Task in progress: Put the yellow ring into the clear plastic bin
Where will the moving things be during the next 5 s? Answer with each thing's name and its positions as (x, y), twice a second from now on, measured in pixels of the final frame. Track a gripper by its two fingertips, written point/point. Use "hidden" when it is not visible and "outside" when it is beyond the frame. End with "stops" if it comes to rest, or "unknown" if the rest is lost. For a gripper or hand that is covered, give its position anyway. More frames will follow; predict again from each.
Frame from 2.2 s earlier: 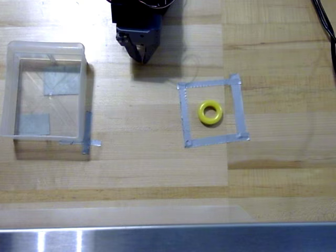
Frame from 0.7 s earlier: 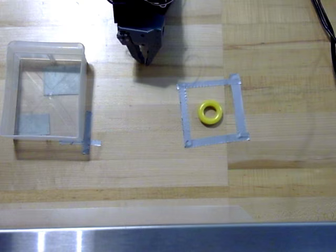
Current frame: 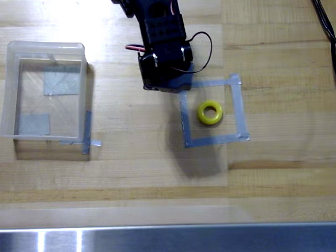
yellow ring: (210, 112) (210, 112) (210, 112) (210, 112) (210, 113) (213, 115) (217, 117) (197, 111) (156, 104) (110, 96) (64, 88)
gripper: (173, 89)/(173, 89) (203, 103)/(191, 102) (205, 106)/(188, 106) (205, 110)/(188, 109) (207, 115)/(191, 113) (207, 115)/(190, 114) (208, 116)/(205, 116) (193, 108)/(190, 108) (103, 94)/(101, 93) (55, 68)/(53, 65) (53, 84)/(51, 82)

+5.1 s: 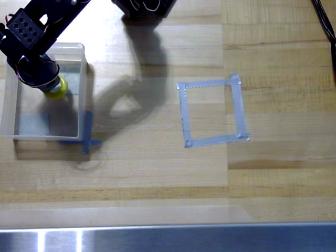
yellow ring: (55, 87) (46, 96) stops
gripper: (52, 87)/(50, 85) (44, 94)/(42, 92) (45, 96)/(43, 94) (44, 98)/(33, 85) (51, 99)/(37, 87) (129, 75)/(128, 75) (137, 72)/(137, 72) (140, 70)/(140, 70) (141, 69)/(140, 69) (143, 64)/(143, 64) (144, 62)/(144, 62)

